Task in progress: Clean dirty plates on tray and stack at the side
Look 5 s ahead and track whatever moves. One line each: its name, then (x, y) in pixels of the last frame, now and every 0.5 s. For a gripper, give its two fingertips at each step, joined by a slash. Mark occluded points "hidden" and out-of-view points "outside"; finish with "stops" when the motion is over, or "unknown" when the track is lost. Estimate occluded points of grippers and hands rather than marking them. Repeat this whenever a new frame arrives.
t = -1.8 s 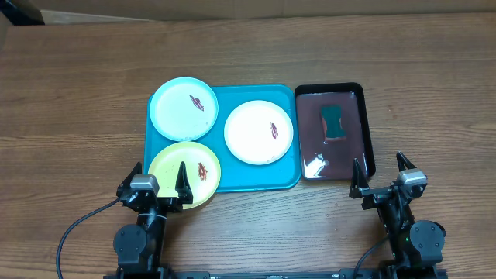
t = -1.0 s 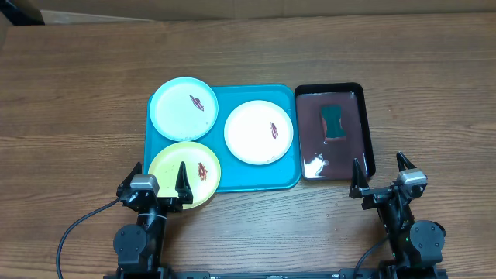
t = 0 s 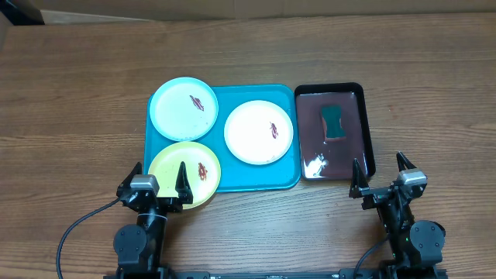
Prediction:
robot's left gripper: (141, 164)/(181, 163) (141, 164)/(181, 163) (141, 164)/(181, 163) (140, 174)/(182, 175) (148, 155)/(191, 154) (189, 154)/(201, 151) (208, 140)/(224, 136) (217, 133)/(228, 130) (223, 136)/(230, 134) stops

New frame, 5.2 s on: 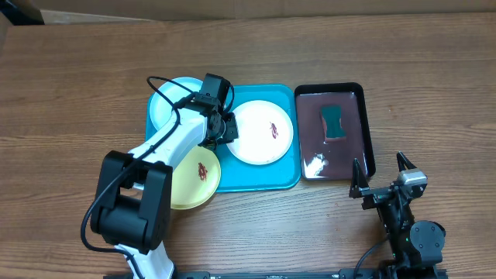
robot's left gripper: (222, 137)/(229, 136) (222, 140)/(228, 139) (223, 139)/(227, 138) (225, 136)/(230, 135) (225, 137)/(229, 136) (226, 138)/(227, 138) (226, 138)/(226, 138) (219, 138)/(219, 138) stops
robot's right gripper: (355, 161)/(396, 154) (355, 161)/(396, 154) (355, 161)/(396, 154) (355, 161)/(396, 154) (355, 161)/(396, 154) (355, 161)/(396, 154) (358, 158)/(401, 152) (378, 138)/(427, 134) (352, 112)/(376, 112) (326, 129)/(349, 129) (324, 136)/(347, 134)

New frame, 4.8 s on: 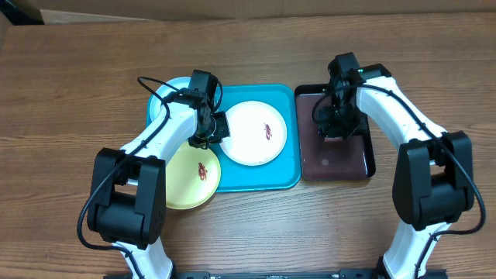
green sponge: (333, 122) (333, 122) (334, 124) (335, 131) (335, 133) (333, 134) (332, 135) (332, 136) (330, 136) (330, 136) (335, 135)
robot's right gripper: (323, 136)/(346, 134) (324, 135)/(346, 133) (326, 139)/(346, 137) (324, 138)/(350, 136) (325, 133)/(338, 132) (321, 126)/(344, 125) (330, 129)/(331, 129) (322, 134)/(340, 133) (320, 137)/(336, 137) (322, 141)/(333, 141) (334, 142)/(334, 142)

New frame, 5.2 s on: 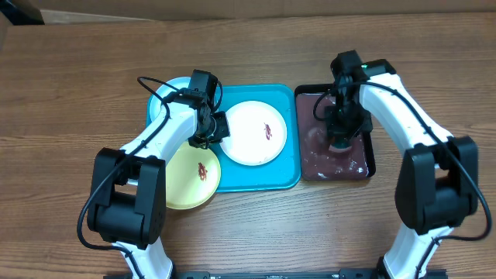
green sponge: (339, 135) (340, 133) (341, 133) (342, 135) (339, 136) (337, 136) (332, 131) (314, 117) (296, 103) (280, 108) (269, 122)
robot's right gripper: (339, 137)/(340, 137) (340, 135)/(341, 135) (341, 135)/(341, 135) (341, 137)/(341, 137) (337, 138)/(337, 138) (334, 139)/(334, 139) (338, 136)/(338, 136) (339, 131)/(339, 131) (309, 98)/(309, 98) (278, 114)/(278, 114) (282, 121)/(282, 121)

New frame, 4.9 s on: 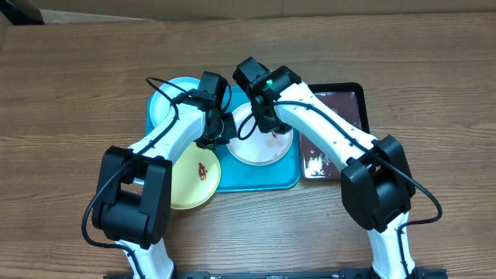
white plate: (259, 133) (259, 133) (259, 133) (258, 133) (255, 134) (255, 134) (256, 134) (256, 134) (256, 134) (258, 131) (269, 114)
green sponge: (269, 121) (271, 126) (274, 129) (275, 129) (271, 130) (259, 136) (288, 122) (331, 124) (339, 127) stops
robot's left gripper: (225, 139)/(225, 139) (225, 139)/(225, 139) (225, 139)/(225, 139) (225, 139)/(225, 139) (222, 139)/(222, 139) (221, 139)/(221, 139) (222, 139)/(223, 138) (220, 140)/(227, 138) (218, 141)/(230, 137) (225, 144)/(232, 142) (221, 127)/(221, 127)
robot's right gripper: (282, 120)/(282, 120) (282, 126)/(283, 126) (284, 129)/(284, 129) (281, 130)/(281, 130) (271, 134)/(271, 134) (253, 148)/(253, 148) (285, 122)/(285, 122) (336, 124)/(336, 124) (330, 129)/(352, 128) (366, 104)/(400, 116) (367, 97)/(401, 109)

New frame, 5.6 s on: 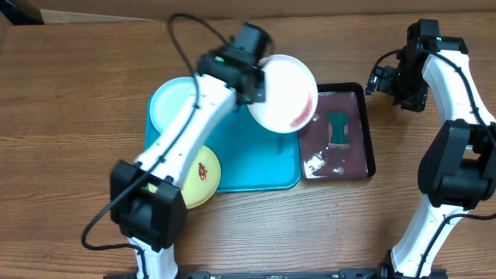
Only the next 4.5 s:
white plate: (282, 94) (308, 96) (333, 99) (331, 95) (332, 99) (325, 95) (238, 90) (152, 85) (114, 97) (109, 122)
robot's left gripper: (247, 92)/(247, 92) (286, 93)/(286, 93) (308, 95)/(308, 95) (309, 92)/(309, 92) (308, 94)/(309, 94) (302, 90)/(302, 90) (255, 94)/(256, 94) (133, 95)/(133, 95) (59, 145)/(59, 144) (88, 147)/(89, 145)

